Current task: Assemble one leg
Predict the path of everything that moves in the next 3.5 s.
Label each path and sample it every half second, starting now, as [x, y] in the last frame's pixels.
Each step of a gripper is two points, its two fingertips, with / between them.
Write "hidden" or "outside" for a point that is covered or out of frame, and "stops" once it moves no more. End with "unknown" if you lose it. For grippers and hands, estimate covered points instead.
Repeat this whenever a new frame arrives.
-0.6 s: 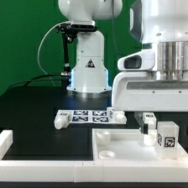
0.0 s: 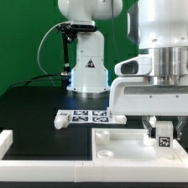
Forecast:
white table leg with tags: [164, 140] [166, 140] [168, 140] [168, 140] [168, 140] [168, 140] [169, 140] [165, 140]
gripper: [156, 137]/[172, 138] [161, 136]/[174, 139] [167, 136]/[171, 140] [157, 134]/[182, 140] [156, 135]/outside [158, 135]/outside [159, 138]/[186, 137] [161, 137]/[177, 139]

